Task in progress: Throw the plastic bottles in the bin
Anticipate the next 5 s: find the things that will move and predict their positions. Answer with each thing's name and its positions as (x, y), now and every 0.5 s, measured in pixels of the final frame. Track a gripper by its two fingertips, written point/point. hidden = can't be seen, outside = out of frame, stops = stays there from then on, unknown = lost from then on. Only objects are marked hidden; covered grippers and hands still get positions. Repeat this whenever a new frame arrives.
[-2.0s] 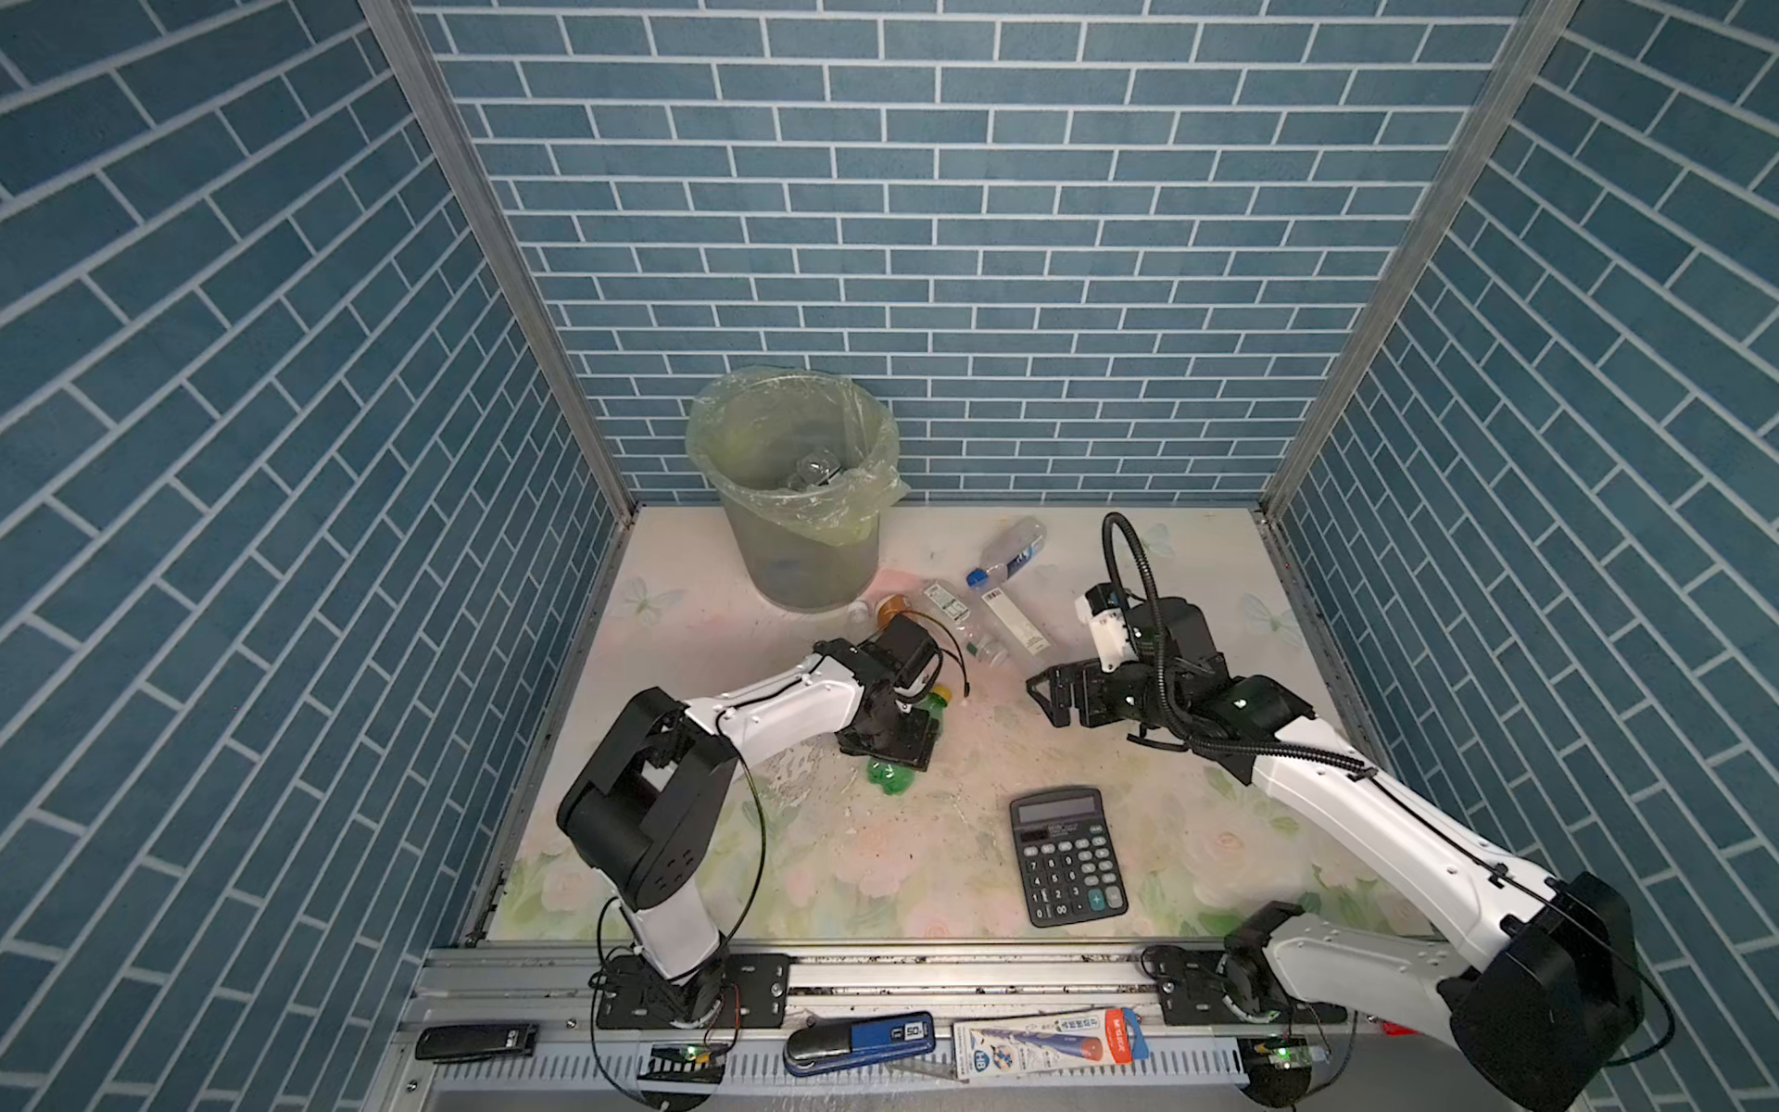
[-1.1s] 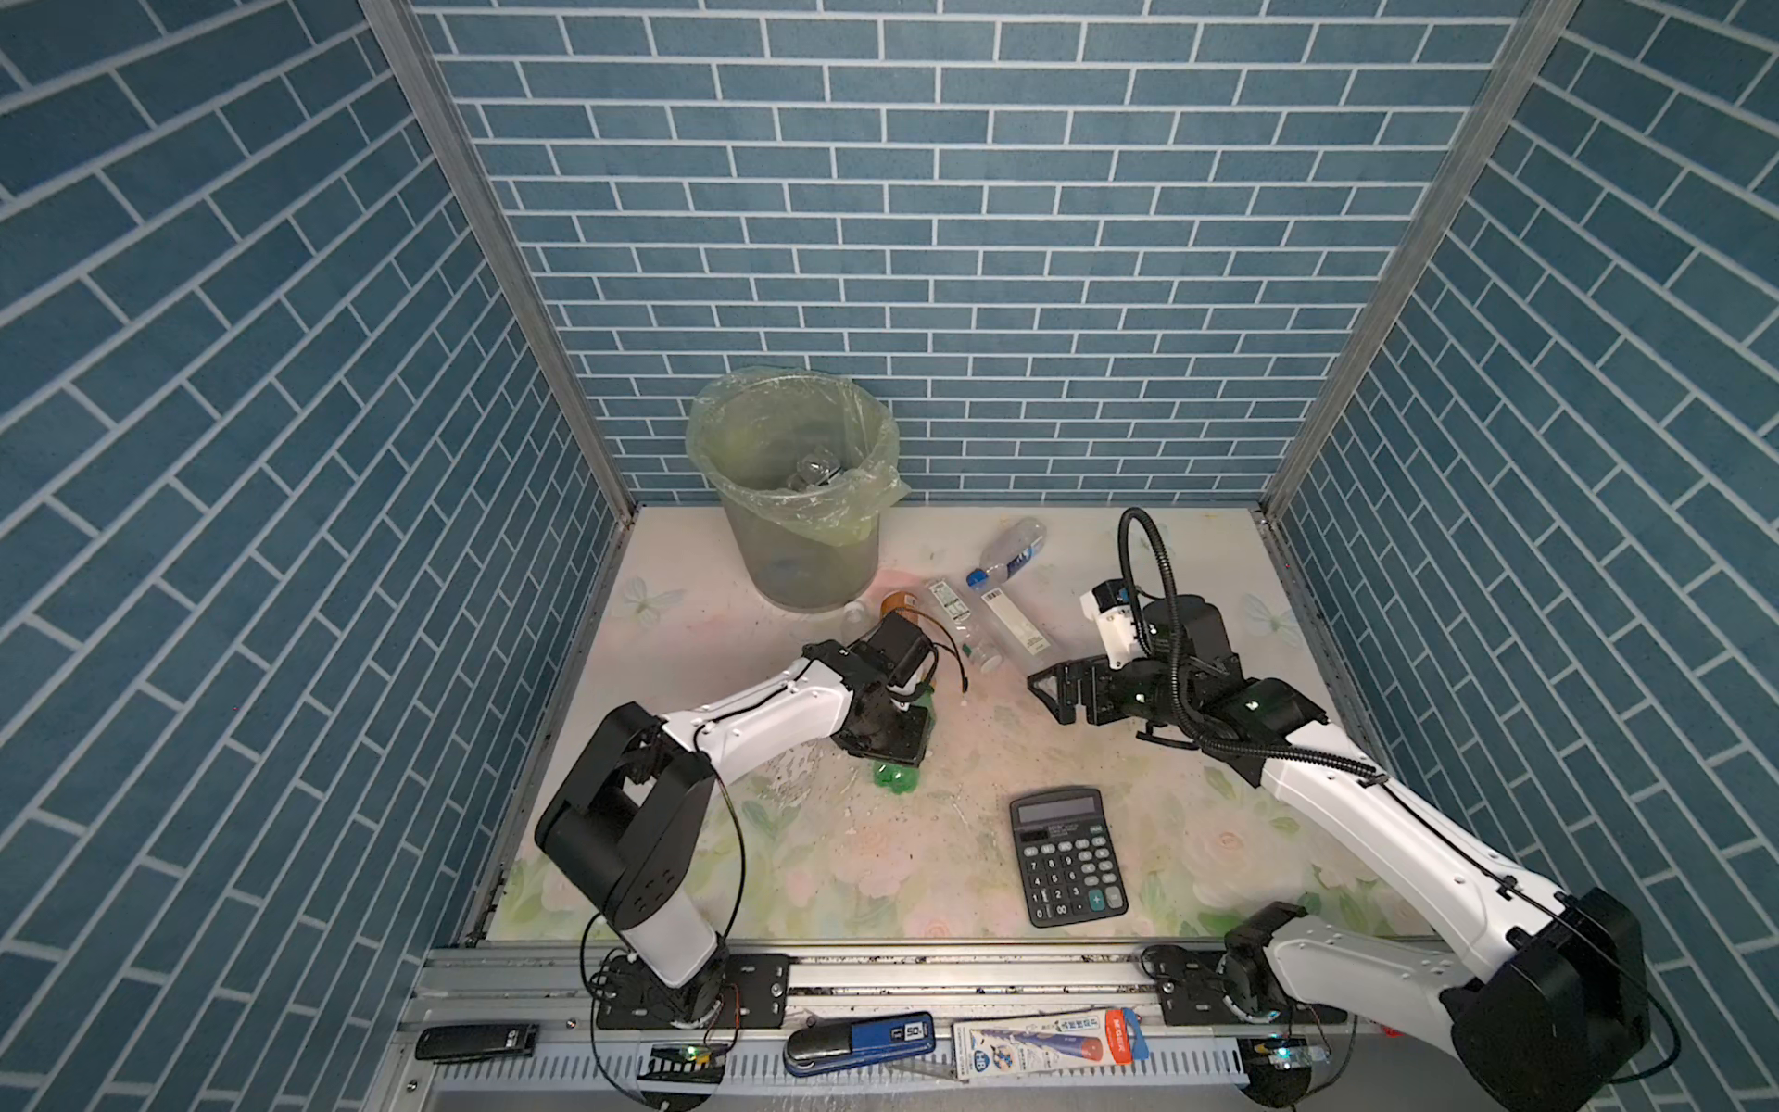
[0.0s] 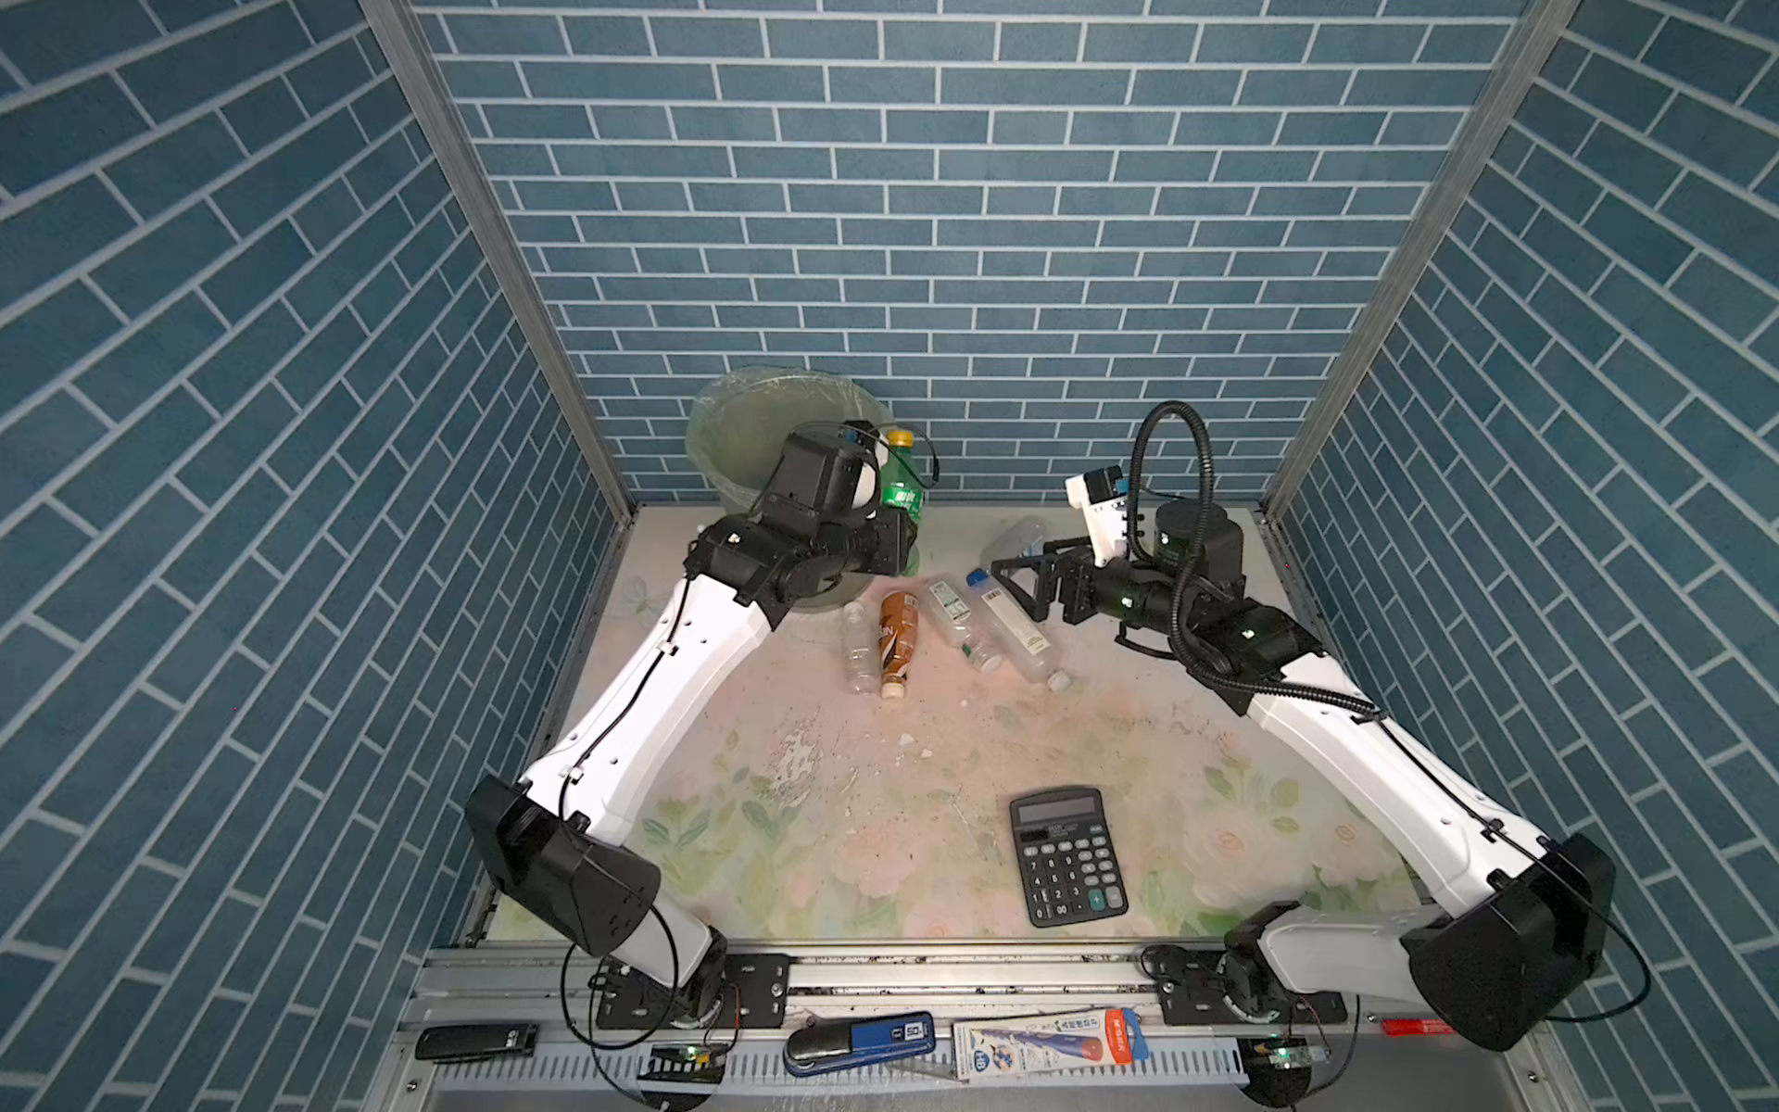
green bottle with yellow cap: (901, 500) (797, 338) (766, 299) (788, 414) (798, 481) hidden (798, 484) stops
robot's left gripper: (880, 530)/(914, 532) (784, 344)/(824, 341) (746, 312)/(784, 307) (784, 450)/(848, 434) (787, 413)/(857, 398) (834, 505)/(909, 508) (832, 660)/(902, 656) (836, 675)/(896, 664) (837, 672)/(882, 661) (844, 672)/(876, 664) (855, 691)/(886, 686)
robot's right gripper: (996, 565)/(1045, 549) (970, 484)/(1017, 464) (956, 449)/(1002, 428) (953, 463)/(999, 444) (956, 476)/(1002, 459) (975, 525)/(1026, 511) (990, 588)/(1043, 577) (994, 610)/(1047, 601) stops

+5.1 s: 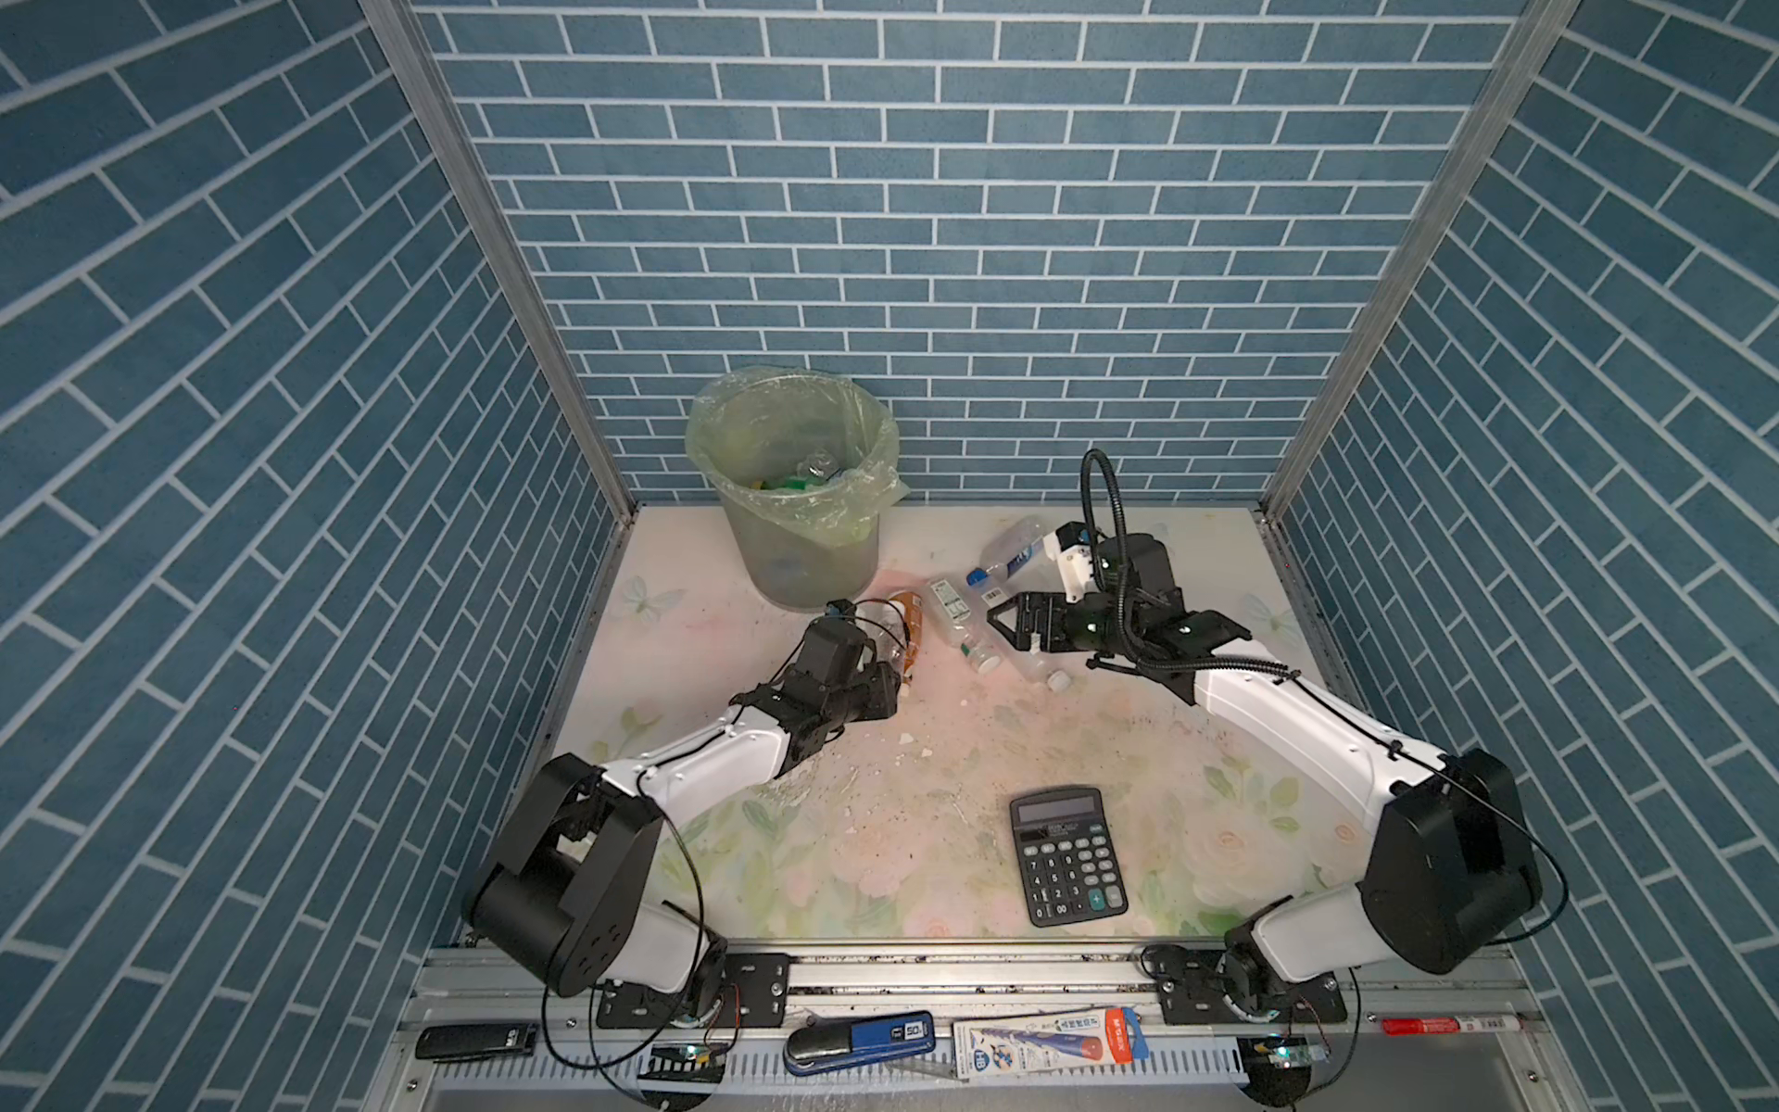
clear ribbed bottle with white cap: (878, 656) (951, 642) (964, 640) (978, 638) (987, 637) (941, 578) (855, 470) (762, 329) (766, 376) (789, 456) (789, 461)
robot's left gripper: (868, 685)/(899, 682) (949, 662)/(979, 669) (964, 669)/(997, 679) (965, 655)/(1020, 669) (976, 657)/(1008, 664) (943, 609)/(977, 618) (834, 499)/(876, 504) (724, 350)/(780, 354) (779, 456)/(847, 450) (760, 403)/(835, 395) (785, 521)/(850, 507)
robot's right gripper: (991, 615)/(1040, 616) (984, 598)/(1019, 612) (988, 589)/(1001, 597) (987, 585)/(999, 593) (988, 583)/(1000, 591) (992, 551)/(1026, 567) (963, 509)/(1008, 494) (926, 521)/(970, 488) (921, 532)/(965, 502) (922, 529)/(968, 500) (937, 571)/(989, 556)

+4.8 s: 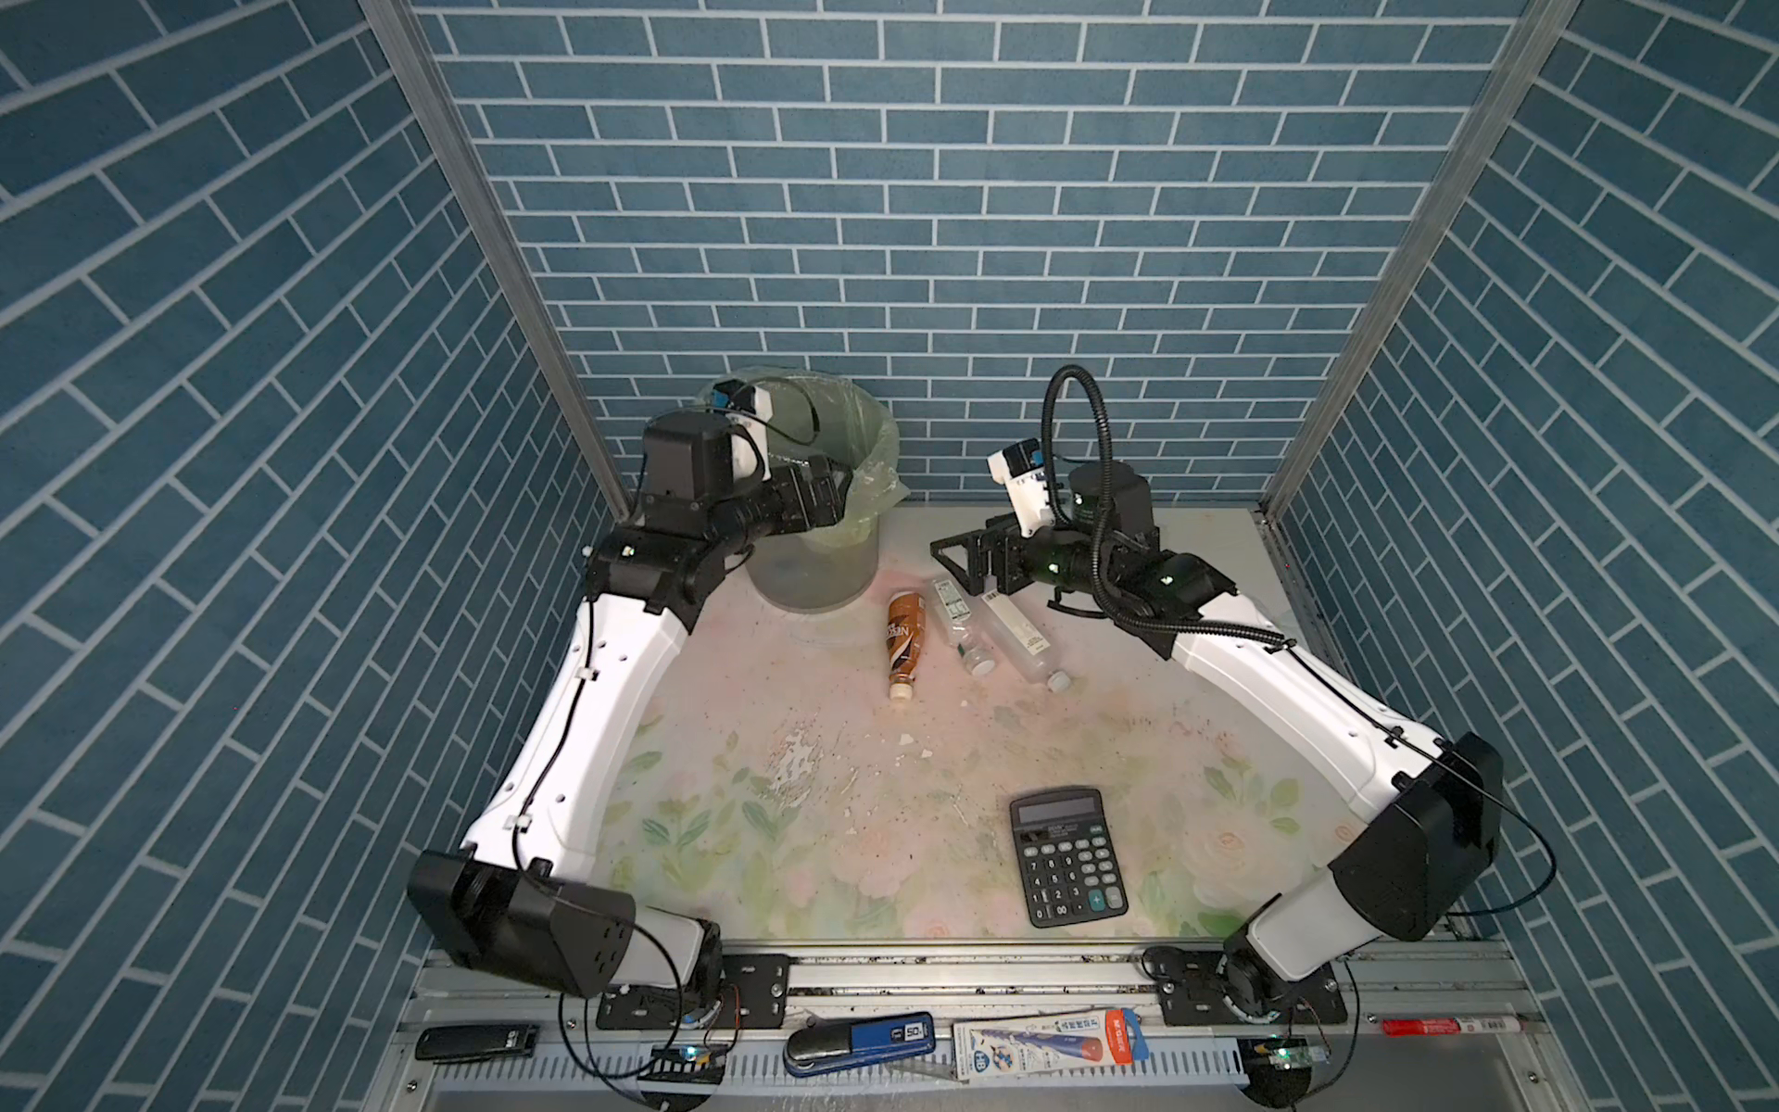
brown drink bottle: (906, 639) (906, 639) (906, 639) (903, 639) (906, 636) (908, 632) (904, 632) (899, 633) (893, 634) (884, 628) (870, 564)
robot's left gripper: (781, 479)/(850, 469) (799, 615)/(857, 592) (806, 655)/(858, 626) (810, 664)/(861, 633) (811, 667)/(861, 634) (824, 671)/(871, 637) (856, 649)/(904, 618) (861, 633)/(901, 606) (871, 622)/(899, 604) (865, 613)/(893, 598) (842, 533)/(876, 523)
robot's right gripper: (932, 547)/(985, 526) (908, 639)/(955, 631) (886, 696)/(926, 690) (889, 690)/(914, 685) (899, 694)/(918, 690) (916, 689)/(935, 684) (912, 695)/(931, 688) (904, 691)/(922, 684) (901, 692)/(919, 684) (898, 687)/(929, 672) (901, 660)/(955, 629)

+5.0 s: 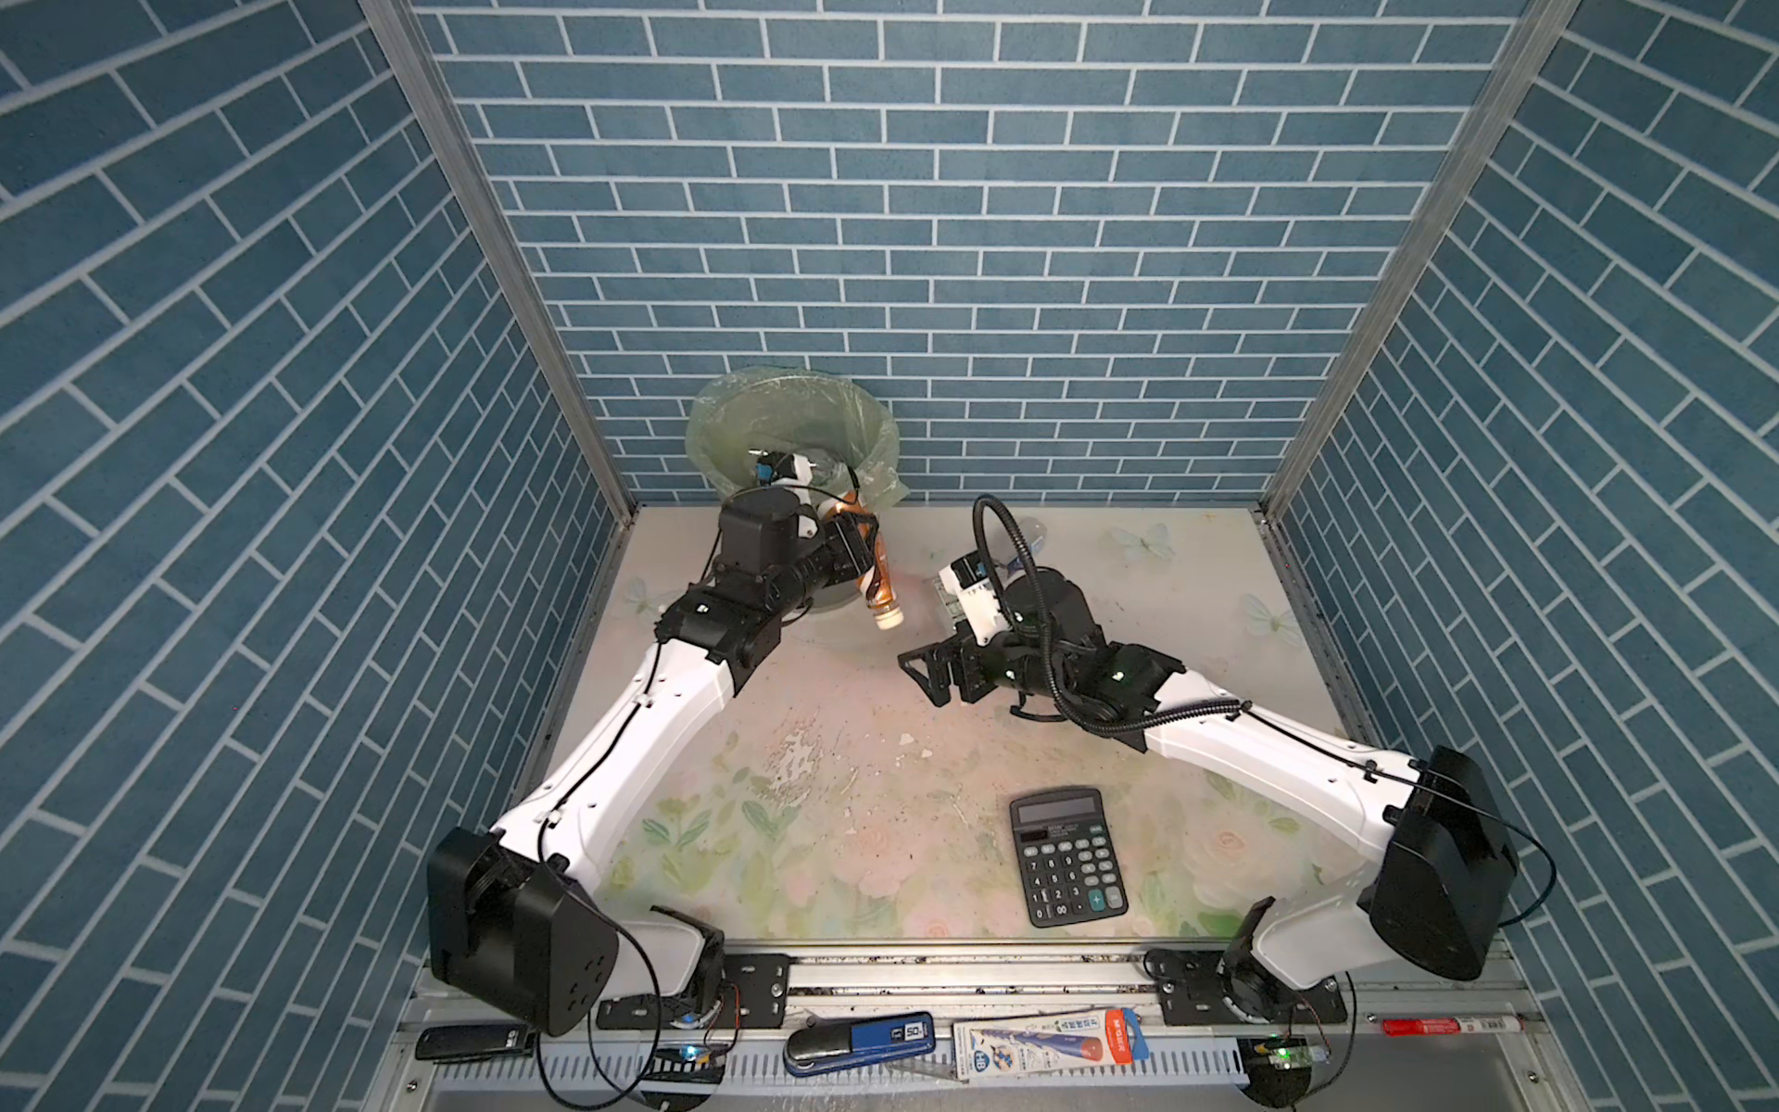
brown drink bottle: (870, 564) (842, 436) (837, 442) (832, 448) (831, 455) stops
robot's left gripper: (842, 533)/(876, 523) (813, 403)/(858, 398) (768, 283)/(822, 285) (745, 337)/(814, 335) (725, 367)/(807, 359) (748, 397)/(826, 385) (828, 491)/(901, 486) (841, 617)/(905, 606) (849, 654)/(912, 639) stops
robot's right gripper: (901, 660)/(955, 629) (881, 558)/(944, 531) (880, 524)/(943, 500) (892, 522)/(951, 503) (892, 534)/(950, 517) (926, 546)/(984, 531) (969, 584)/(1027, 575) (961, 633)/(1009, 627) (955, 671)/(999, 665) (956, 670)/(984, 666) (949, 675)/(972, 671)

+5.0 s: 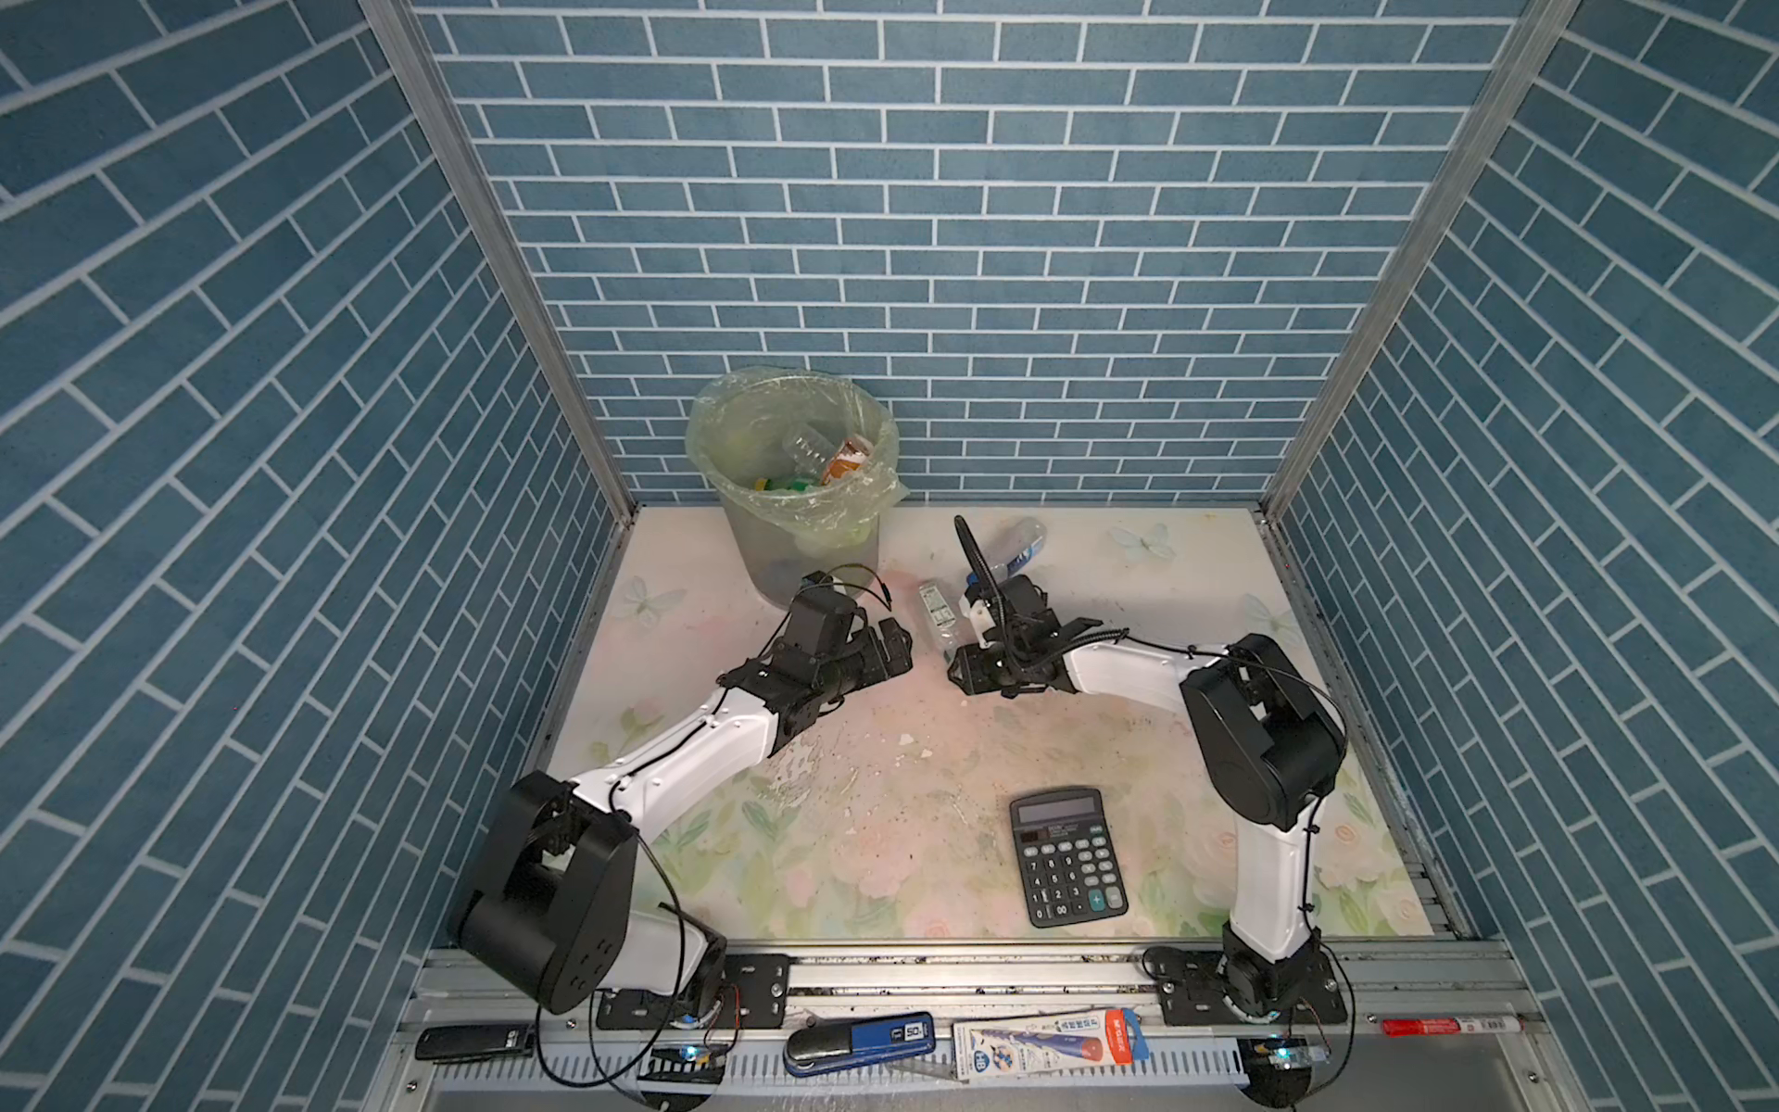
clear bottle with green and white label: (945, 625) (934, 617) (931, 614) (929, 610) (925, 611) (908, 606) (883, 587) (862, 505) (850, 415) (828, 345) (821, 388)
robot's left gripper: (851, 661)/(910, 639) (860, 649)/(915, 623) (879, 618)/(928, 590) (906, 599)/(939, 578) (904, 596)/(936, 577) (887, 596)/(921, 584) (859, 564)/(897, 558) (834, 481)/(880, 483) (819, 375)/(871, 382) (778, 276)/(839, 288) (751, 346)/(827, 358)
robot's right gripper: (949, 675)/(972, 671) (941, 672)/(963, 666) (939, 671)/(961, 664) (933, 667)/(953, 660) (929, 666)/(949, 660) (923, 674)/(964, 661) (922, 653)/(974, 631) (908, 573)/(961, 543) (897, 508)/(955, 472) (911, 455)/(972, 421) (909, 464)/(966, 433)

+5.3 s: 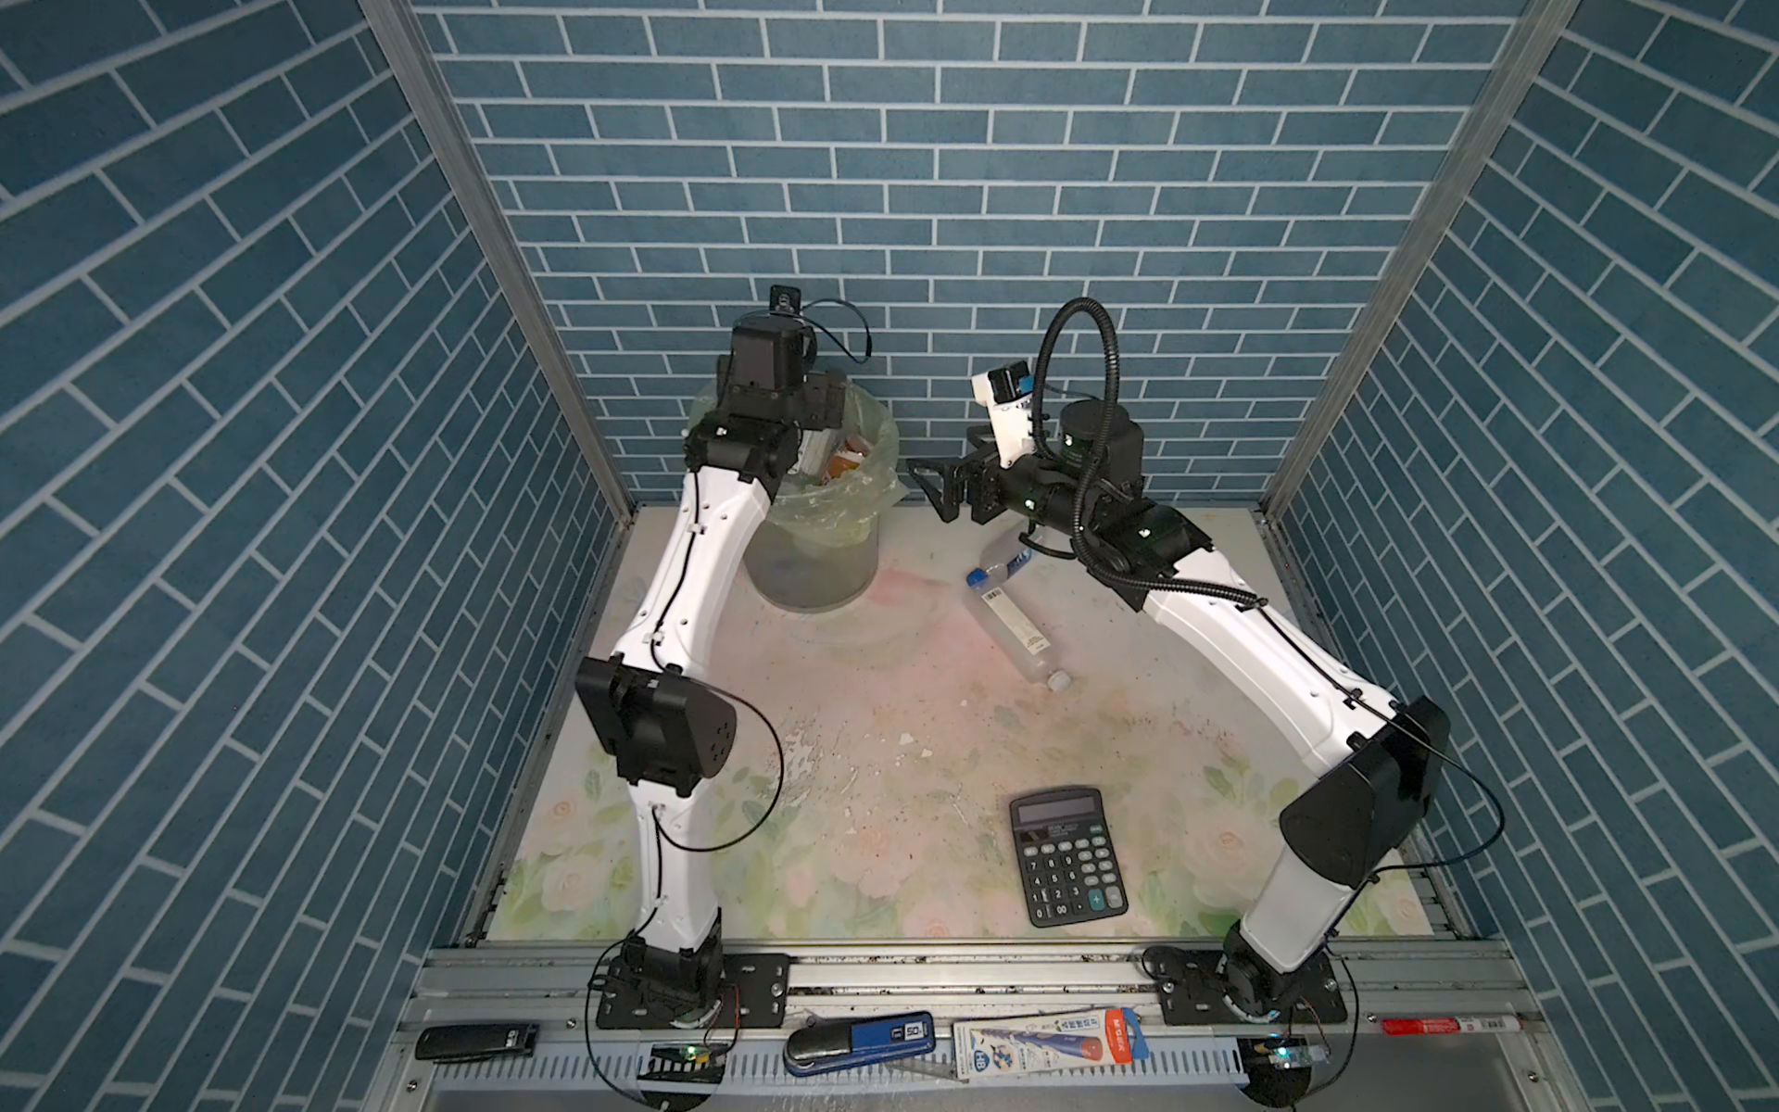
clear bottle with long white label: (1020, 634) (1020, 634) (1020, 634) (1020, 634) (1020, 634) (1015, 634) (1011, 636) (991, 623) (970, 625) stops
robot's left gripper: (747, 369)/(824, 379) (769, 365)/(853, 367) (865, 486)/(938, 484) (899, 578)/(966, 570) (898, 617)/(962, 604) (894, 633)/(957, 619) (891, 639)/(950, 618) (911, 628)/(968, 607) (916, 616)/(971, 594) stops
robot's right gripper: (909, 464)/(966, 434) (936, 464)/(997, 443) (1013, 528)/(1076, 518) (1019, 601)/(1078, 596) (1007, 639)/(1057, 636) (1003, 650)/(1033, 648) (1000, 654)/(1031, 652) (973, 641)/(1002, 637) (955, 643)/(981, 639) stops

